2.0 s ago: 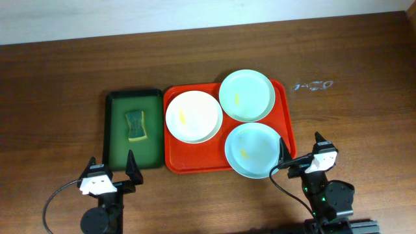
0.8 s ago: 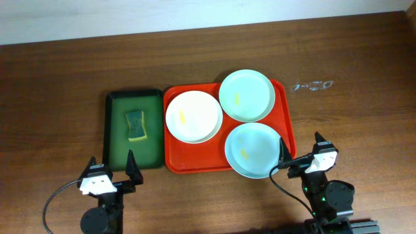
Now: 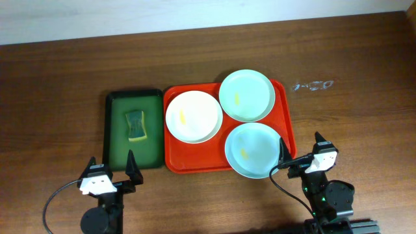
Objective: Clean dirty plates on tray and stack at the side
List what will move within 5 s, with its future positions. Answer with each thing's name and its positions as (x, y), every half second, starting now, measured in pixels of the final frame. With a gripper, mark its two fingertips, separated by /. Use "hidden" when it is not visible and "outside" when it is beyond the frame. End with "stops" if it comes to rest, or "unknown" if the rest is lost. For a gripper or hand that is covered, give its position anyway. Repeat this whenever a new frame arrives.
robot's left gripper: (95, 157)/(129, 151) (95, 157)/(129, 151) (95, 157)/(129, 151) (95, 157)/(129, 151) (95, 157)/(129, 151) (103, 159)/(138, 158) (83, 122)/(125, 123) (110, 124)/(142, 118) (114, 137)/(145, 128) (122, 123)/(136, 120) (118, 126)/(135, 122)
robot's right gripper: (283, 139)/(315, 134) (283, 139)/(315, 134) (283, 139)/(315, 134) (283, 139)/(315, 134) (283, 139)/(315, 134) (285, 143)/(319, 135) (271, 113)/(303, 108) (252, 117)/(268, 120) (230, 120)/(259, 121) (222, 113)/(233, 113) (216, 116)/(223, 117)

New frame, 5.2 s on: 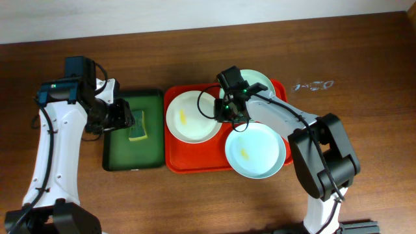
white plate: (194, 117) (194, 117) (196, 120) (198, 122) (198, 122) (198, 122) (197, 122) (196, 123) (194, 128) stops
green and yellow sponge: (136, 125) (136, 125) (136, 125) (136, 125) (136, 125) (136, 125) (137, 122) (138, 117) (139, 118) (161, 120) (179, 122)
robot's left gripper: (116, 126)/(133, 122) (114, 124)/(134, 120) (114, 125)/(134, 120) (121, 124)/(142, 119) (128, 124)/(143, 121) (129, 126)/(141, 124) (137, 128)/(137, 128) (139, 115)/(139, 115) (140, 116)/(140, 116) (166, 109)/(166, 109) (181, 122)/(181, 122)
robot's right gripper: (218, 117)/(223, 117) (219, 117)/(225, 117) (225, 124)/(225, 124) (225, 126)/(225, 126) (225, 126)/(225, 126) (225, 126)/(225, 126) (223, 127)/(228, 127) (223, 128)/(223, 128) stops

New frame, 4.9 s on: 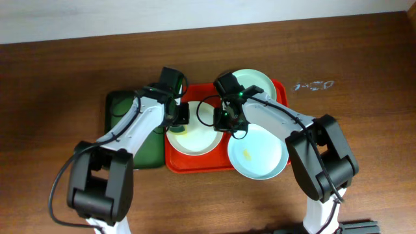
green and yellow sponge: (178, 122) (180, 123) (180, 123) (179, 124) (181, 126) (190, 130) (182, 124) (164, 129) (146, 133) (135, 136) (135, 136)
robot's left gripper: (179, 120)/(179, 120) (183, 123)/(183, 123) (189, 120)/(189, 120) (184, 128)/(184, 128) (184, 128)/(184, 128) (199, 135)/(199, 135) (189, 127)/(189, 127) (189, 126)/(189, 126) (135, 123)/(135, 123) (116, 128)/(140, 124) (65, 110)/(100, 92)

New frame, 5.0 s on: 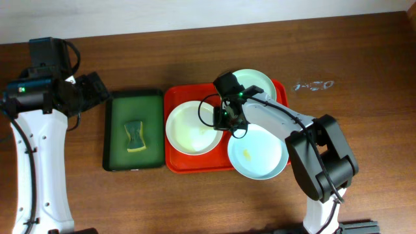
white plate: (194, 128) (193, 126) (177, 114) (152, 96) (151, 91) (139, 73) (146, 68) (205, 70) (253, 80) (296, 93) (316, 99)
robot's right gripper: (221, 127)/(221, 127) (220, 126)/(220, 126) (219, 117)/(220, 117) (181, 93)/(181, 93) (178, 83)/(178, 83) (157, 66)/(157, 65) (158, 64)/(158, 64) (208, 77)/(209, 77) (362, 107)/(362, 107) (334, 113)/(342, 118) (287, 138)/(301, 141)

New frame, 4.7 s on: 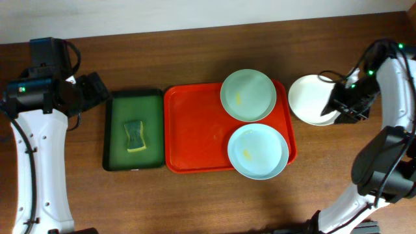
light blue plate: (258, 151) (258, 151) (229, 149) (207, 143) stops
robot's left gripper: (65, 111)/(100, 92) (65, 111)/(100, 92) (65, 111)/(100, 92) (65, 111)/(100, 92) (65, 111)/(100, 92) (65, 111)/(100, 92) (65, 111)/(100, 92) (65, 111)/(100, 92) (65, 111)/(100, 92) (65, 111)/(100, 92) (78, 127)/(110, 110)
robot's right gripper: (320, 116)/(332, 122) (282, 147)/(290, 149) (265, 156)/(265, 156) (230, 148)/(234, 149) (230, 137)/(239, 137) (221, 132)/(249, 130) (238, 135)/(240, 135) (232, 142)/(236, 142) stops

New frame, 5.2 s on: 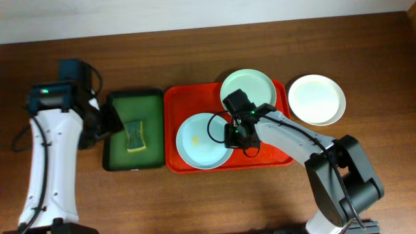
green and yellow sponge: (135, 136) (135, 136) (135, 136) (134, 127) (136, 116) (137, 116) (148, 119) (165, 124) (183, 129) (189, 132) (186, 133)
robot's left gripper: (97, 140)/(119, 129) (127, 131)/(142, 127) (131, 138)/(141, 137) (136, 137)/(136, 137) (134, 113)/(134, 113) (136, 114)/(136, 114) (141, 117)/(141, 117) (144, 116)/(144, 116) (183, 128)/(183, 128) (194, 134)/(194, 134) (190, 134)/(190, 134)

